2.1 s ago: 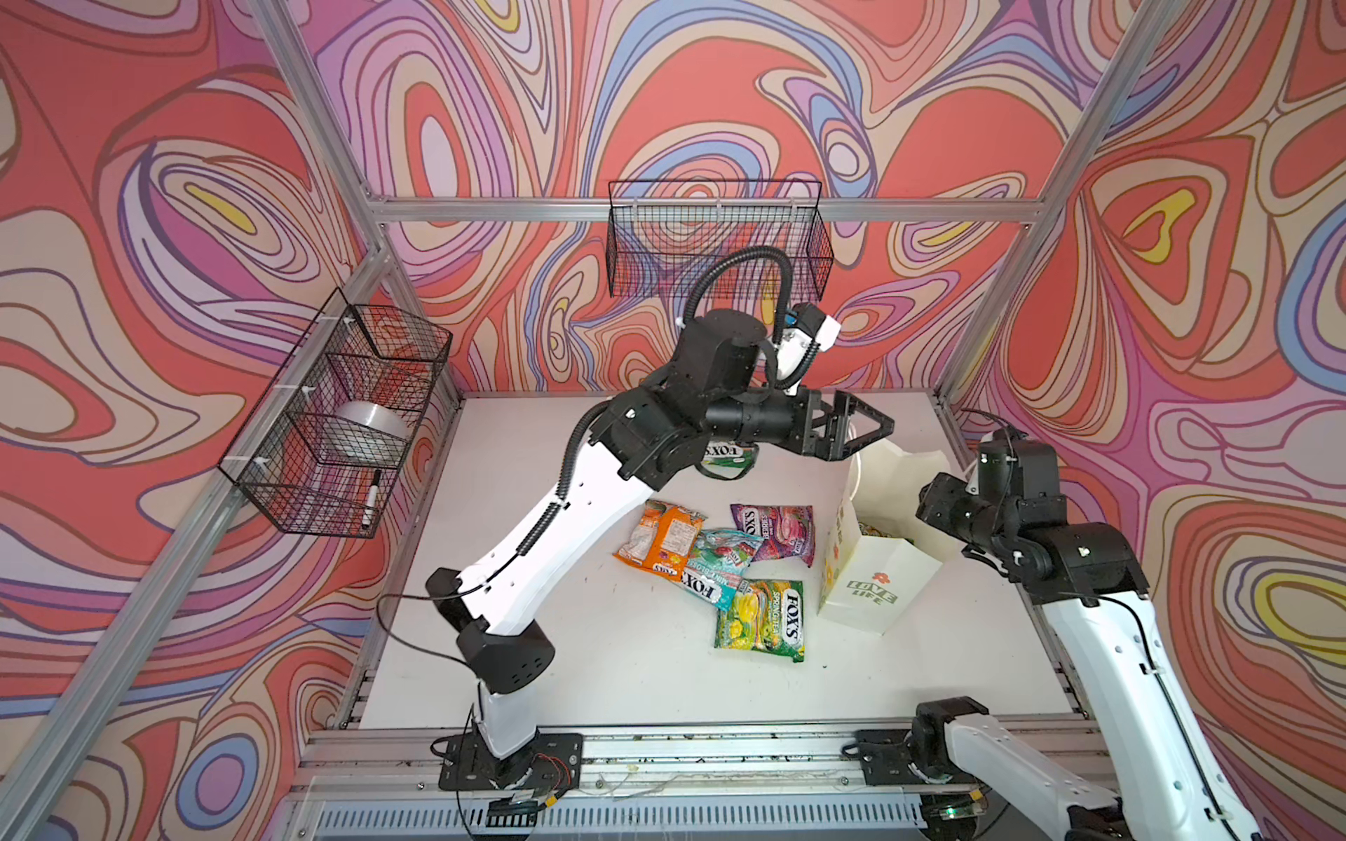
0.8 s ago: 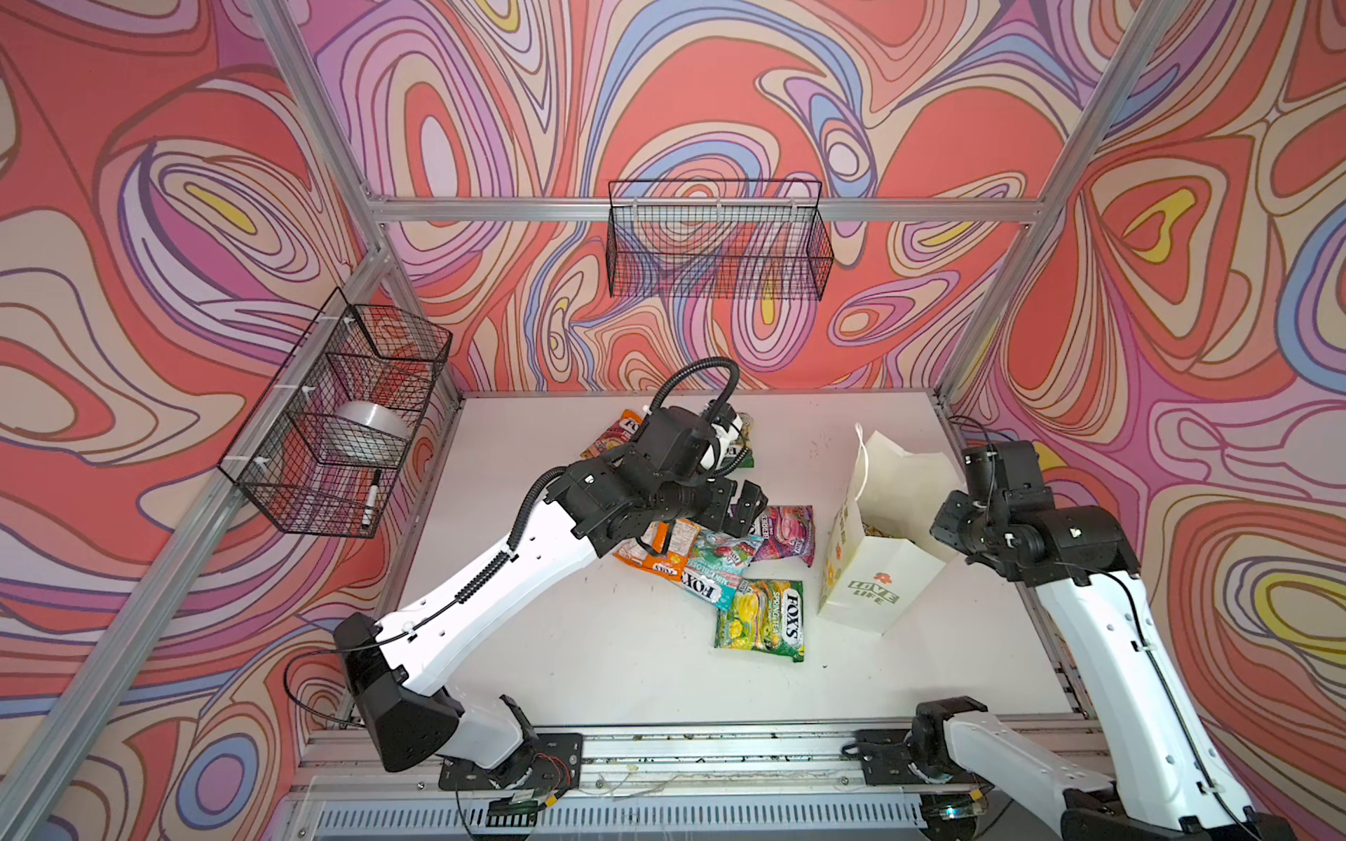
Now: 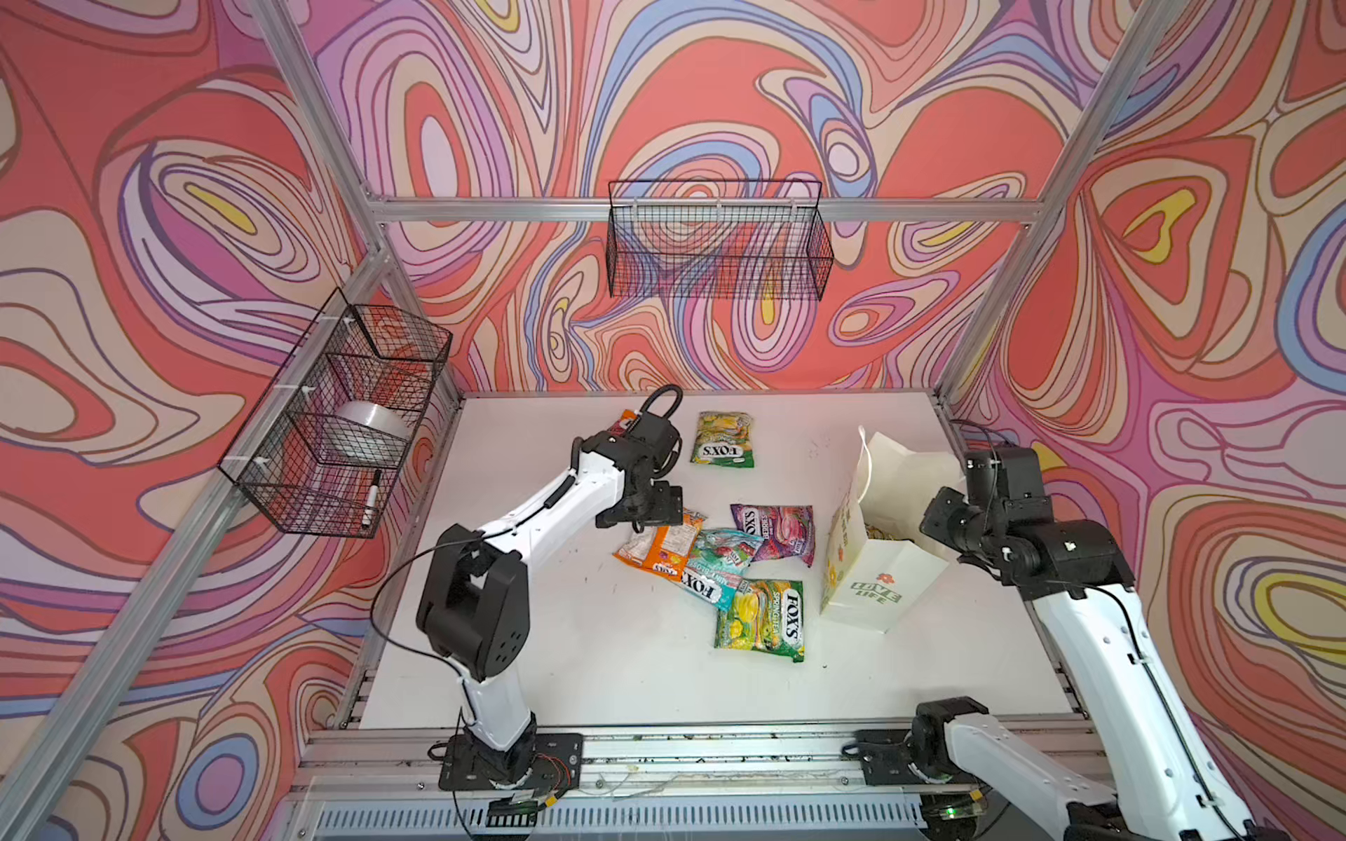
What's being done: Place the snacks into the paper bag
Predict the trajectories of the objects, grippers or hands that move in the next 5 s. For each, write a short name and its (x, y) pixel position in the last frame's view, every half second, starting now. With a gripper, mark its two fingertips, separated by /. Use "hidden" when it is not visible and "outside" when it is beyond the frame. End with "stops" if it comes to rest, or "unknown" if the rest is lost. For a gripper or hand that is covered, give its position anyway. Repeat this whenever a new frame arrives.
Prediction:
orange multicolored candy packet: (620, 444) (620, 444) (627, 446) (626, 445) (622, 441) (620, 440) (620, 440) (668, 415) (793, 376) (917, 454) (911, 471)
robot's left gripper: (618, 520)/(671, 517) (608, 459)/(651, 449) (611, 460)/(643, 451) (618, 462)/(629, 458) (618, 447)/(620, 446) (615, 451)/(618, 450) (605, 451)/(608, 450) (630, 435)/(633, 435) (768, 403)/(771, 403) (884, 470)/(887, 471) (882, 487)/(885, 488)

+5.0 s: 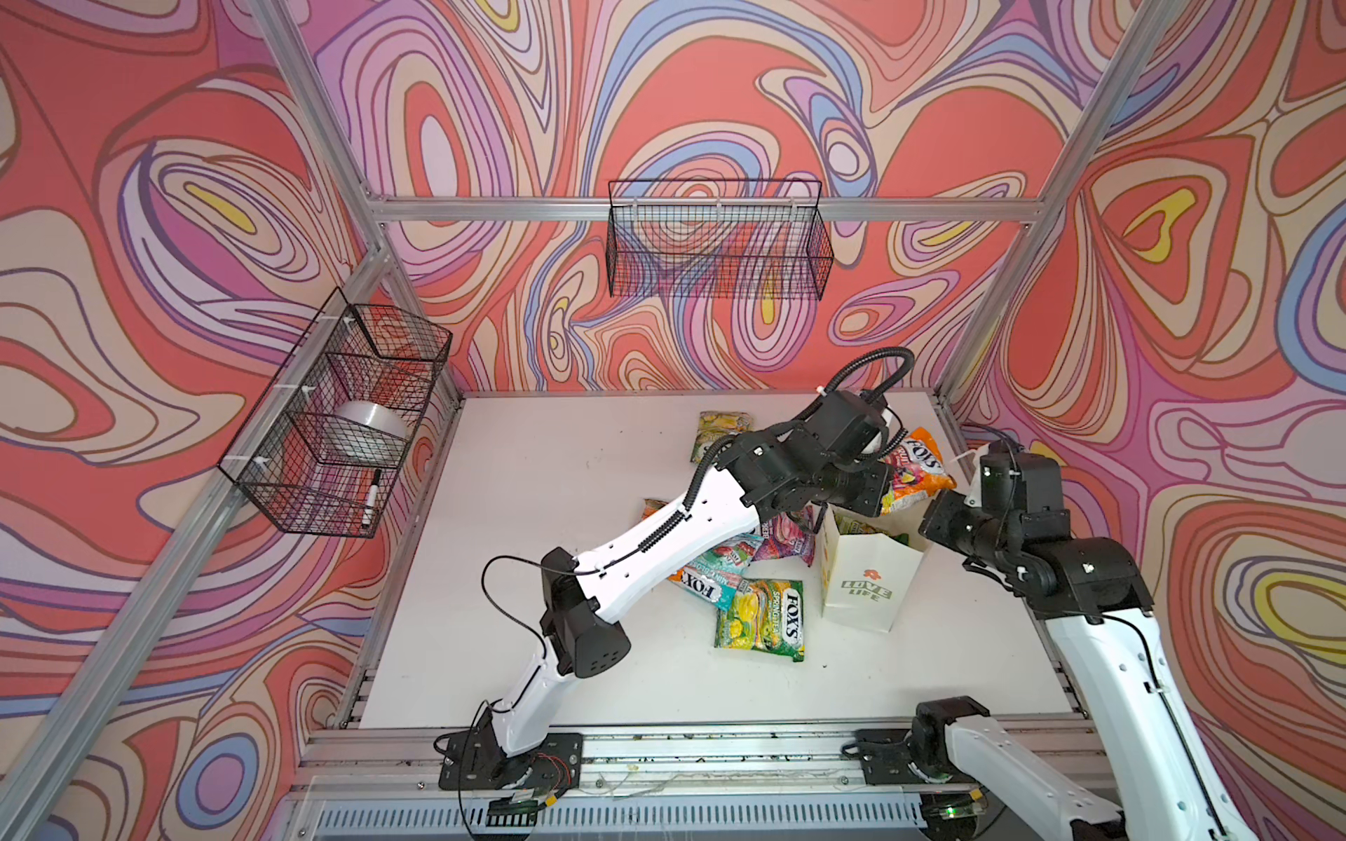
orange multicolored candy packet: (911, 471) (902, 484) hidden hidden hidden (862, 538) stops
robot's left gripper: (882, 487)/(885, 488) (875, 502)/(877, 503) (879, 533)/(882, 534) (882, 539)/(885, 541) (880, 535)/(892, 542) (880, 513)/(916, 533) (826, 441)/(892, 484) (660, 396)/(728, 416) (615, 460)/(672, 460) (630, 513)/(681, 516) (637, 525)/(686, 530)

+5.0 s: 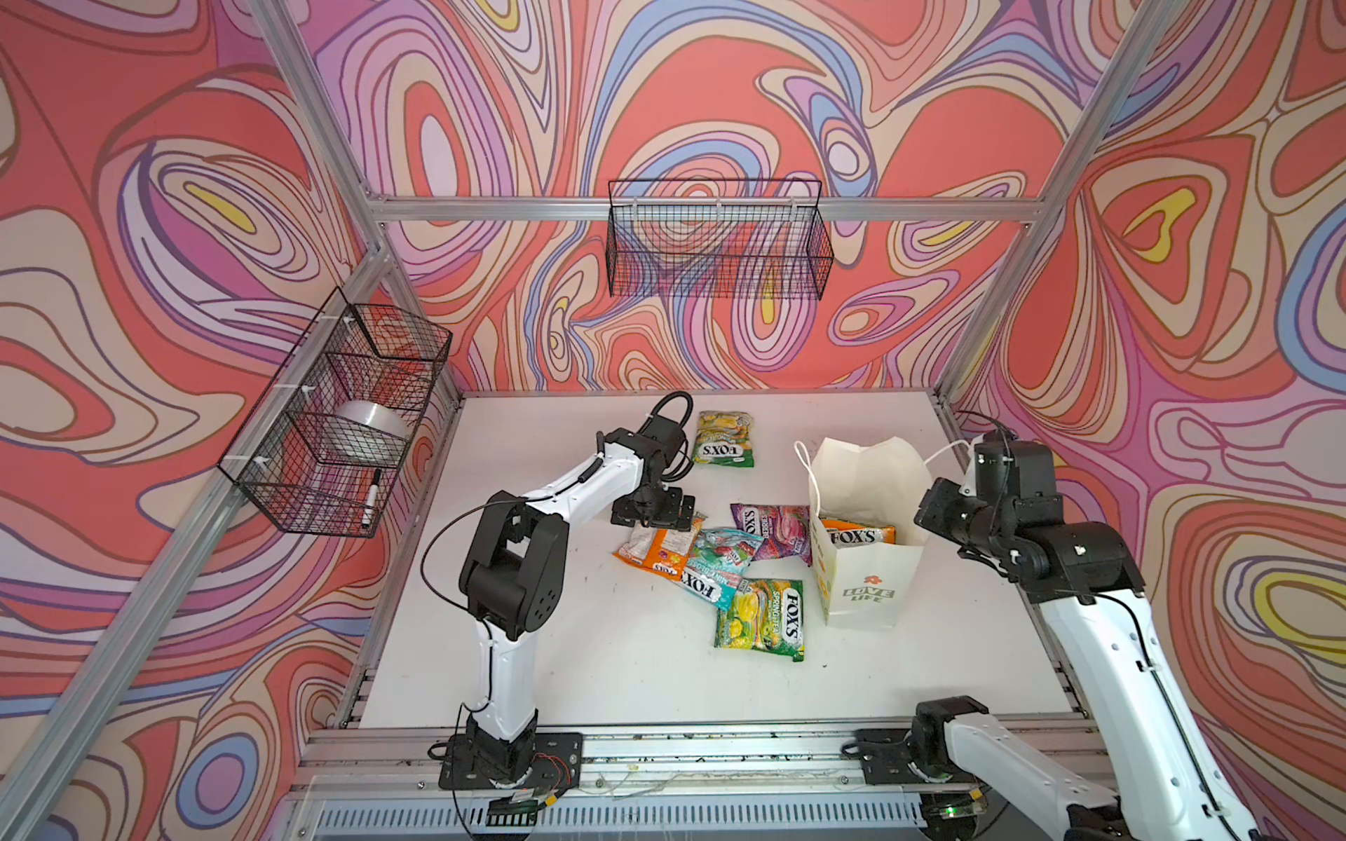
orange candy packet: (660, 540) (660, 541) (660, 542) (656, 524) (656, 482) (692, 434) (763, 428) (847, 463) (879, 489) (868, 506) (858, 514)
robot's left gripper: (636, 524)/(685, 529) (639, 532)/(687, 536) (644, 535)/(674, 536) (649, 518)/(659, 518) (647, 484)/(656, 483) (673, 429)/(682, 428) (795, 399)/(806, 399) (878, 480)/(889, 482) (875, 489)/(887, 491) (867, 496)/(889, 500) (863, 488)/(908, 496)

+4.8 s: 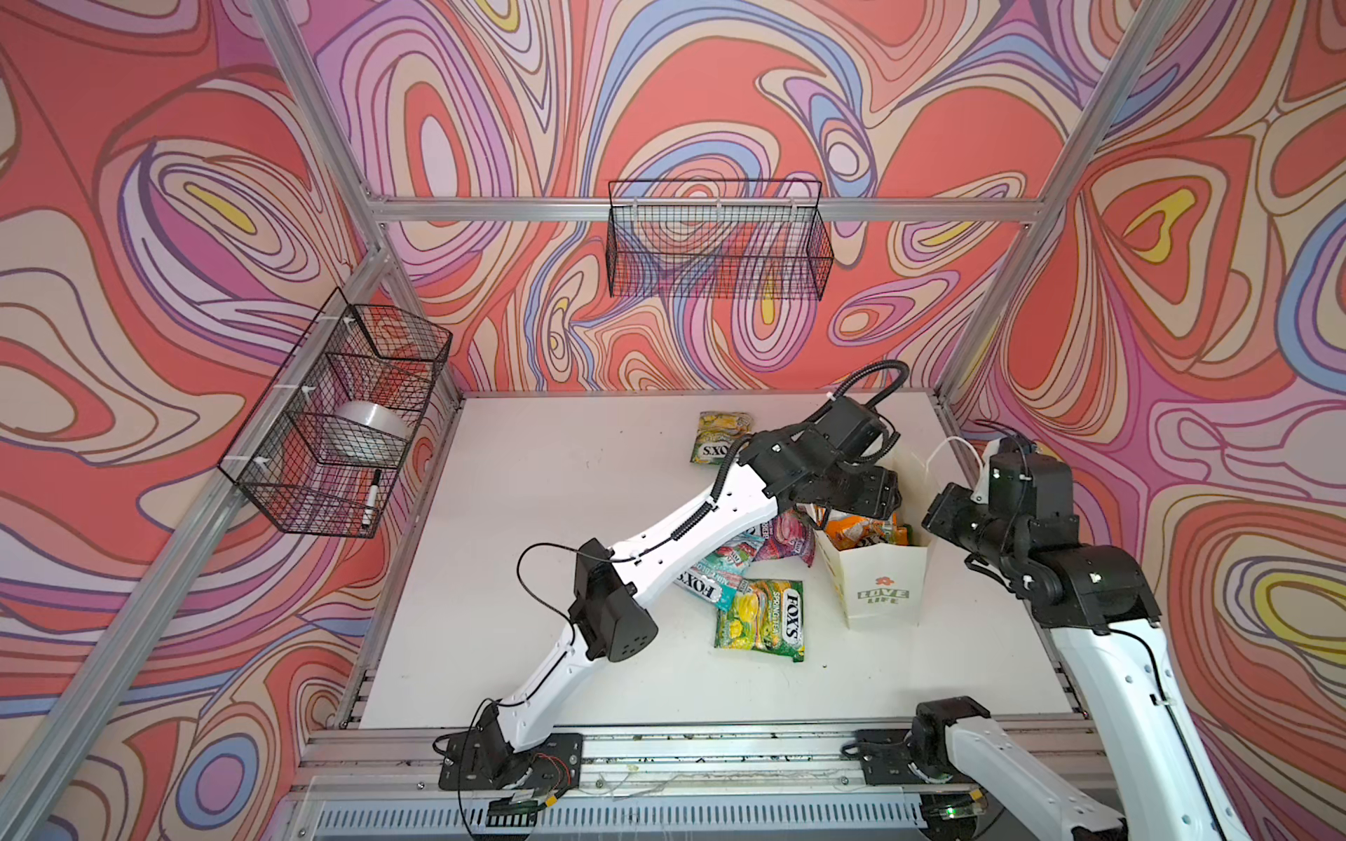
white paper bag: (875, 530) (875, 530) (875, 530) (875, 530) (875, 501) (759, 433) (614, 477) (618, 498) stops
orange multicolored candy packet: (871, 545) (871, 545) (871, 545) (871, 545) hidden hidden hidden (616, 503) stops
orange candy packet: (860, 517) (853, 508) (852, 505) (854, 505) (854, 466) (749, 401) (610, 446) (610, 471) stops
robot's left gripper: (861, 496)/(900, 503) (857, 445)/(913, 457) (770, 434)/(840, 448) (805, 480)/(828, 484) (834, 426)/(835, 427) (669, 358)/(670, 357) (562, 385)/(563, 385) (561, 444)/(562, 444) (565, 449)/(566, 449) (581, 454)/(581, 453) (580, 458)/(581, 457)
robot's right gripper: (937, 502)/(937, 502) (938, 502)/(938, 502) (938, 501)/(938, 501) (939, 503)/(939, 503) (946, 438)/(946, 438) (840, 367)/(840, 367) (671, 412)/(671, 412) (650, 448)/(673, 450) (732, 400)/(791, 405) (789, 540)/(843, 553) (763, 603)/(810, 620)

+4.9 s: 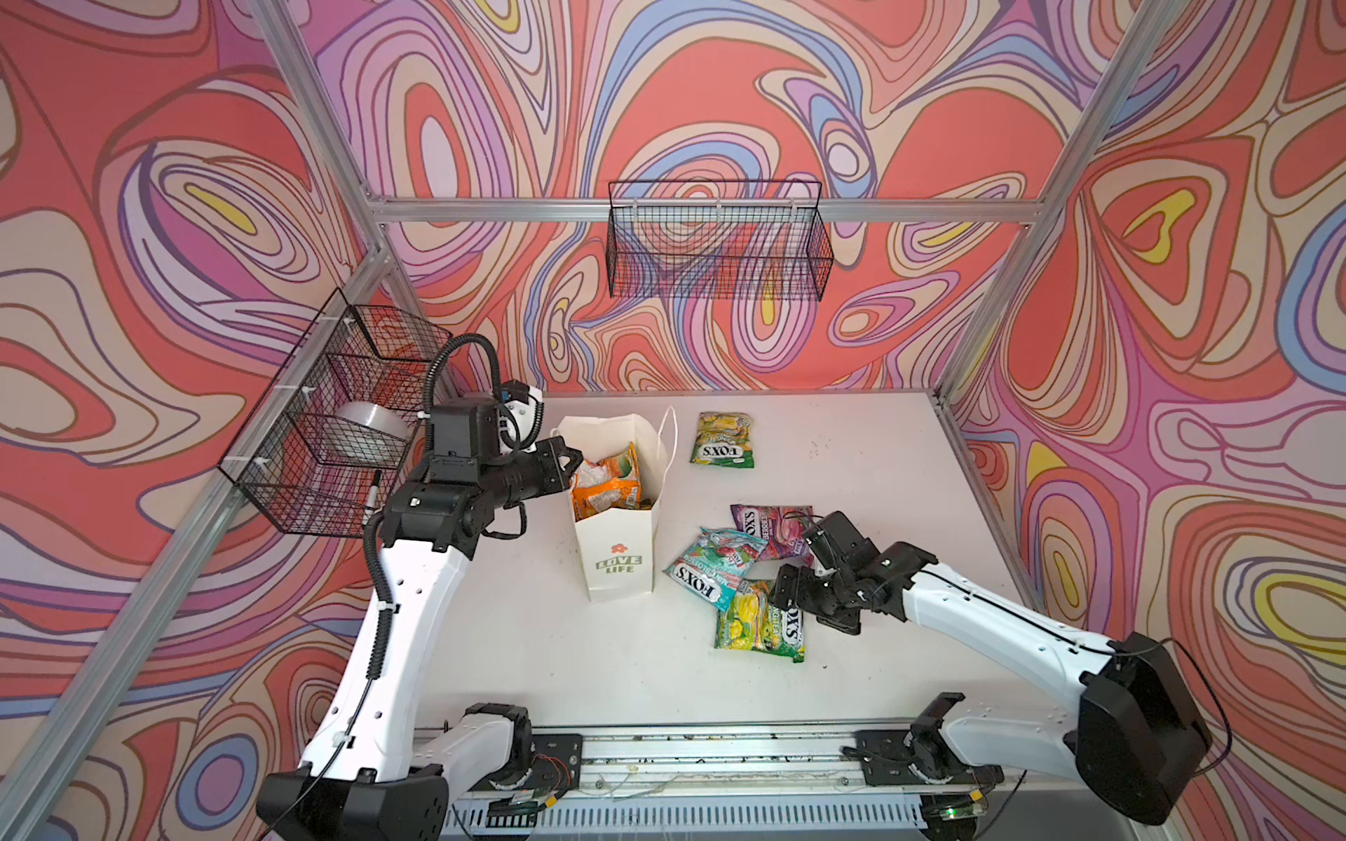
yellow-green candy packet: (761, 618) (761, 618) (756, 614) (760, 604) (777, 567) (778, 502) (736, 405) (636, 406) (592, 460) (601, 498) (597, 515)
robot's right gripper: (770, 600)/(817, 617) (756, 608)/(804, 620) (755, 602)/(785, 612) (778, 600)/(783, 602) (796, 572)/(796, 572) (793, 489)/(793, 489) (773, 397)/(773, 397) (637, 374)/(637, 374) (606, 452)/(606, 452) (611, 490)/(611, 490) (584, 506)/(622, 491)

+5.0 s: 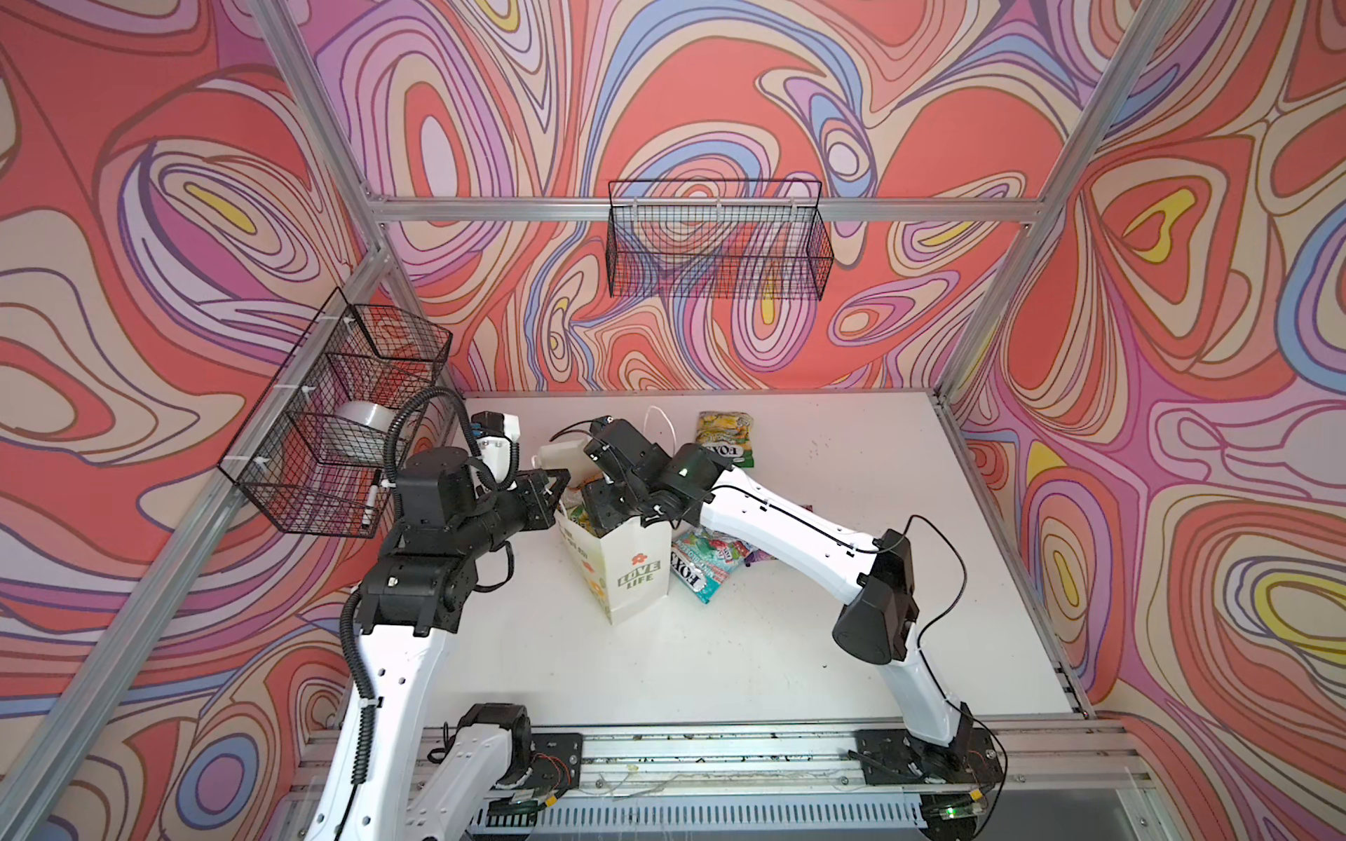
purple candy packet: (774, 532) (774, 532) (774, 532) (774, 532) (774, 532) (773, 532) (771, 531) (773, 530) (787, 527) (799, 465) (767, 396)
robot's right gripper: (586, 505)/(621, 492) (595, 466)/(650, 445) (698, 487)/(757, 474) (773, 504)/(825, 512) (784, 519)/(825, 540) (779, 525)/(815, 547) (787, 539)/(805, 553) (792, 542)/(792, 542) (800, 525)/(800, 526) (812, 476)/(812, 476) (808, 392)/(808, 392)

